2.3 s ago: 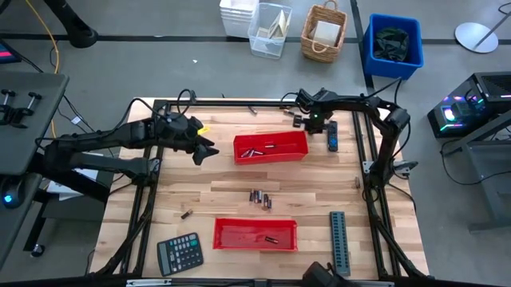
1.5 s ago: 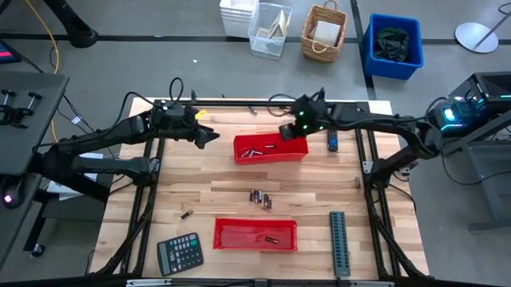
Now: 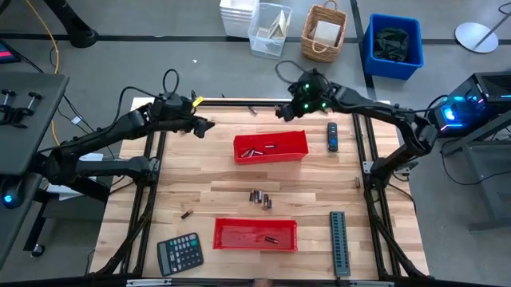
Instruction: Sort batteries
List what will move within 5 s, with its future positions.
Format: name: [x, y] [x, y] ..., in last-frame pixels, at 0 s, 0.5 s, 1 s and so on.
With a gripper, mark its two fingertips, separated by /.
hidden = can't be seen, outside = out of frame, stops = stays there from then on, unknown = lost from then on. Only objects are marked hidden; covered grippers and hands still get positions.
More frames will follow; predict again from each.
black and copper battery: [187, 214] [187, 214] [187, 214] [187, 214] [187, 214] hidden hidden hidden hidden hidden [262, 244]
robot's left gripper: [207, 120]/[214, 124] [207, 119]/[214, 125] [209, 125]/[212, 135] [213, 145]/[215, 154] [199, 196]/[201, 207] [179, 207]/[184, 216] [184, 209]/[191, 219] [185, 214]/[186, 215] [208, 192]/[209, 194] [246, 228]/[245, 230] [243, 216]/[242, 229]
robot's right gripper: [276, 115]/[277, 114] [274, 120]/[275, 119] [268, 198]/[268, 197] [274, 230]/[274, 228] [277, 238]/[277, 225] [284, 223]/[287, 209] [284, 221]/[287, 207] [284, 219]/[288, 205] [301, 198]/[309, 186] [307, 193]/[315, 181] [308, 192]/[316, 180]

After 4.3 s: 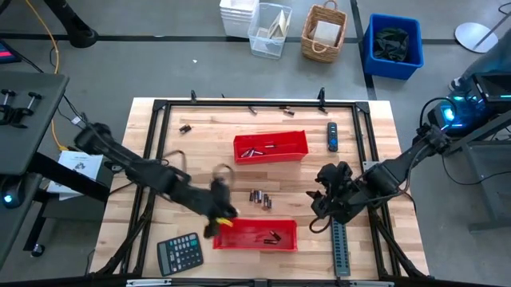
black and copper battery: [186, 130] [186, 130] [186, 130] [186, 130] [186, 130] [186, 130] [186, 131] [185, 134] [184, 139] [182, 154] hidden
robot's left gripper: [237, 213]/[236, 215] [251, 231]/[250, 240] [218, 157]/[223, 169] [180, 123]/[188, 129] [182, 126]/[190, 132] [186, 125]/[192, 133] [185, 125]/[191, 133] [187, 126]/[194, 133] [185, 131]/[192, 138] [183, 129]/[187, 136] [176, 160]/[179, 167]
robot's right gripper: [307, 192]/[315, 181] [308, 194]/[316, 182] [305, 184]/[314, 174] [294, 159]/[305, 152] [291, 151]/[302, 145] [295, 151]/[306, 145] stops

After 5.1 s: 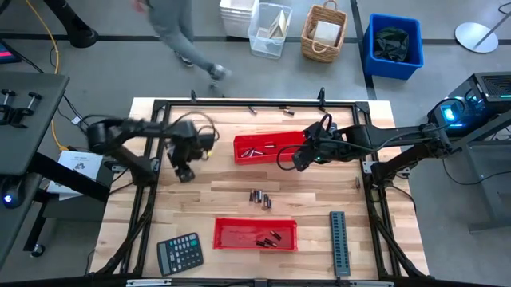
robot's left gripper: [174, 167]/[178, 175] [181, 195]/[183, 203] [189, 215]/[190, 224] [190, 214]/[191, 223] [195, 202]/[195, 203] [236, 190]/[236, 192] [250, 208]/[250, 210] [233, 241]/[232, 243] [226, 183]/[230, 194] [184, 119]/[193, 124] [179, 124]/[187, 129]
robot's right gripper: [296, 151]/[307, 144] [296, 154]/[307, 146] [297, 155]/[309, 150] [298, 155]/[310, 149] [300, 156]/[310, 148] [307, 150]/[317, 141] [309, 149]/[319, 139] [310, 148]/[320, 138] [310, 148]/[319, 138] [303, 141]/[314, 133] [303, 134]/[315, 128]

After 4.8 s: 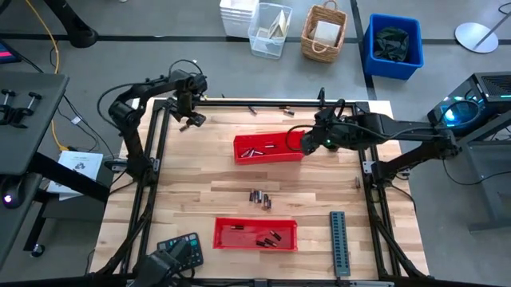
black and copper battery: [184, 128] [184, 128] [183, 129] [182, 131] [182, 131] [183, 130] hidden hidden hidden hidden [239, 231]
robot's left gripper: [180, 122]/[188, 127] [182, 125]/[188, 131] [187, 126]/[188, 127] [182, 126]/[185, 131] [179, 130]/[182, 137] [181, 138]/[182, 139] [203, 134]/[204, 135] [214, 218]/[213, 220] [231, 232]/[230, 240] [236, 138]/[241, 148] [235, 91]/[240, 97]
robot's right gripper: [303, 135]/[315, 129] [303, 135]/[315, 129] [304, 133]/[315, 127] [303, 134]/[315, 128] [303, 134]/[315, 128] [304, 134]/[315, 127] [305, 134]/[315, 126] [307, 130]/[317, 120] [306, 134]/[315, 124] [306, 115]/[317, 110] [310, 107]/[321, 108]

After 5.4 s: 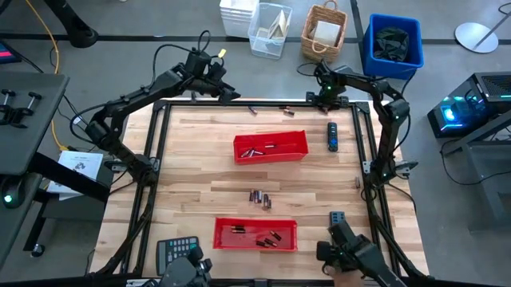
black and copper battery: [323, 110] [322, 113] [321, 114] hidden hidden hidden hidden hidden [259, 236] stops
robot's left gripper: [234, 90]/[240, 96] [234, 89]/[240, 95] [231, 78]/[238, 84] [230, 57]/[237, 64] [239, 58]/[242, 64] [244, 83]/[244, 89] [244, 92]/[247, 97] [247, 118]/[251, 127] [243, 135]/[244, 146] [221, 165]/[225, 172] [220, 165]/[224, 173]
robot's right gripper: [316, 110]/[327, 111] [317, 115]/[327, 114] [321, 120]/[322, 120] [322, 105]/[324, 105] [309, 112]/[311, 111] [288, 147]/[288, 146] [285, 213]/[285, 211] [269, 235]/[270, 233] [264, 217]/[272, 210] [271, 196]/[281, 194] [267, 202]/[276, 201]

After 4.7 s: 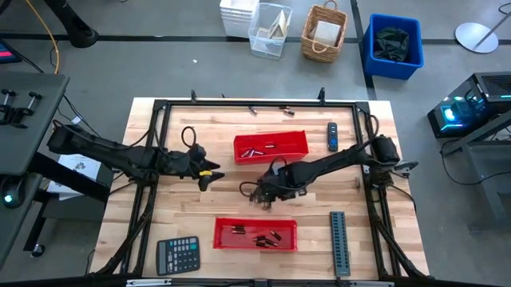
black and copper battery: [270, 203] hidden hidden hidden hidden hidden [250, 228] stops
robot's right gripper: [271, 198]/[280, 196] [270, 202]/[279, 201] [282, 200]/[284, 199] [274, 212]/[275, 211] [262, 237]/[263, 235] [263, 239]/[267, 234] [271, 196]/[276, 192] [267, 197]/[273, 197] [265, 197]/[271, 198] [271, 199]/[275, 199] [275, 194]/[277, 194]

